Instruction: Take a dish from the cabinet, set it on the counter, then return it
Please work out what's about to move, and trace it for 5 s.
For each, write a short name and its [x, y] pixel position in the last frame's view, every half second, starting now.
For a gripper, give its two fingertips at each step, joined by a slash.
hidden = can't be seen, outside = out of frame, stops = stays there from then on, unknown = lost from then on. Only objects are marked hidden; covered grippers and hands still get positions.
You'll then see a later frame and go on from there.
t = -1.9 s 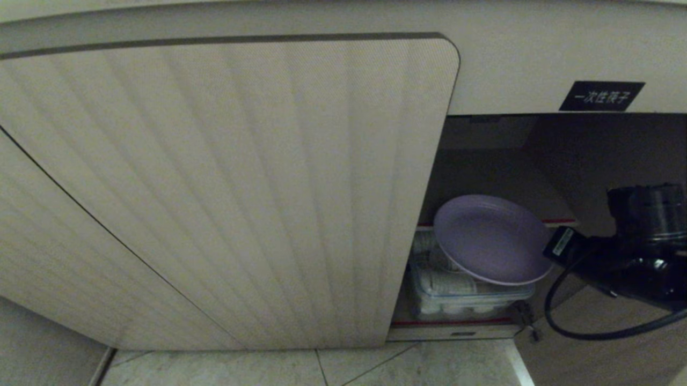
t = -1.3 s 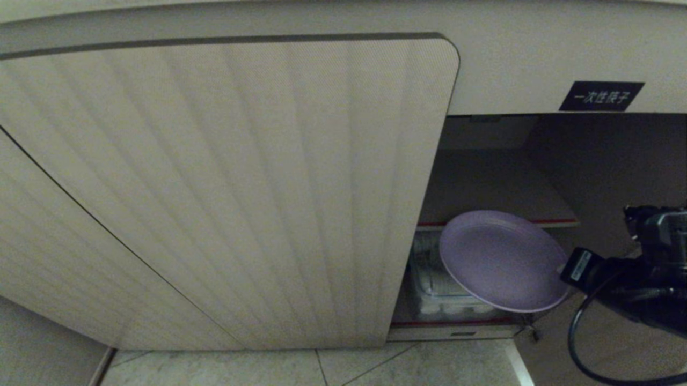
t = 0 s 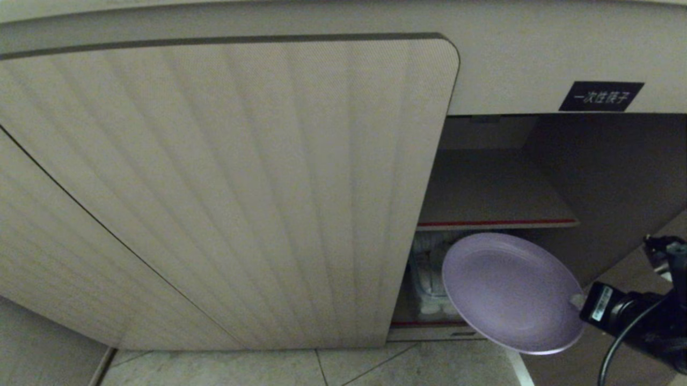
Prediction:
purple plate: [514, 293] [510, 317] [516, 330] [523, 345] [531, 362] [524, 372] [526, 380] [524, 383] stops
robot's right gripper: [574, 299]/[578, 301] [571, 317]/[575, 318] [575, 326]/[579, 327] [590, 344]/[593, 345] [599, 366]/[603, 368] [589, 374]/[593, 375] outside stops

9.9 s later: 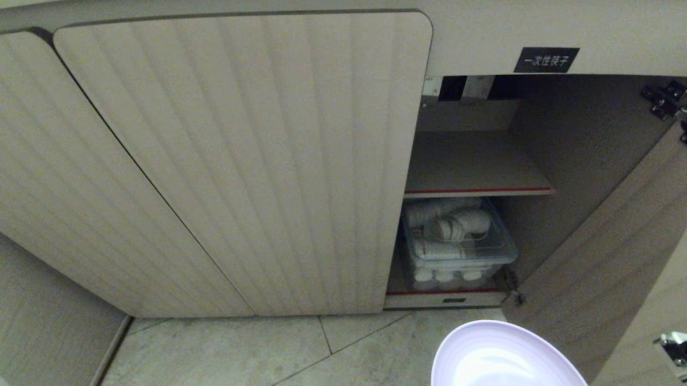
purple plate: [512, 385] [512, 383] [511, 382] [510, 383] [506, 378] [502, 373] [498, 367] [495, 362] [494, 359] [491, 355] [487, 338]
robot's right gripper: outside outside outside outside [571, 382]/[574, 382] [566, 374]/[569, 375] [562, 368]/[566, 368] [559, 363]/[563, 364] [557, 360]/[560, 361] [552, 355]/[555, 355] [547, 340]/[550, 341]

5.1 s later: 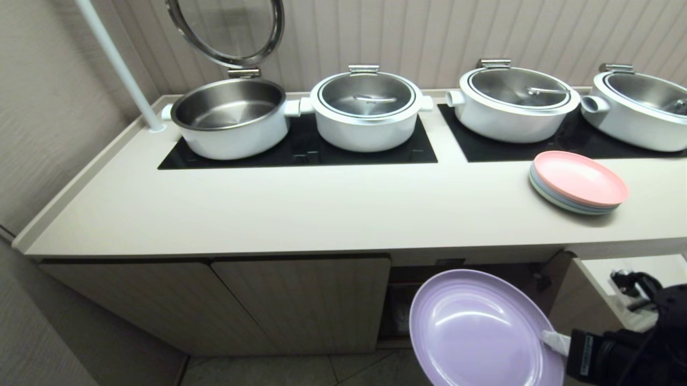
purple plate: [486, 336] [477, 288] [468, 240] [457, 224] [449, 205] [436, 202] [427, 202] [422, 205] stops
robot's right gripper: [546, 336]/[549, 337] [531, 289]/[534, 290] [515, 245]/[518, 246] [500, 229]/[503, 230] [489, 213]/[492, 214] [477, 209]/[479, 210] [465, 210]/[467, 211] [460, 213]/[463, 215] [461, 214]/[463, 215] [456, 207]/[470, 215] [450, 203]/[478, 220]

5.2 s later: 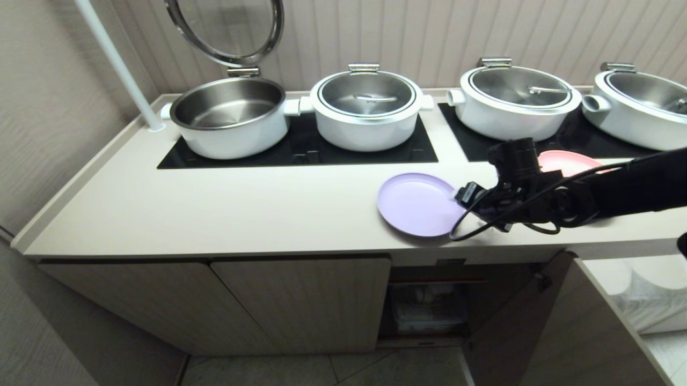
robot's right gripper: [450, 198]/[482, 217] [456, 188]/[497, 199] [477, 177]/[498, 179] [513, 162]/[515, 162] [581, 190]/[584, 190] [675, 307]/[678, 307] outside outside outside stops

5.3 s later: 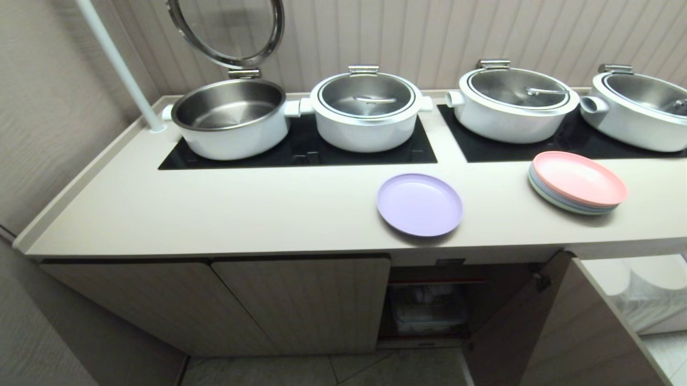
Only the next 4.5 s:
purple plate: [420, 205] [422, 215] [433, 251] stops

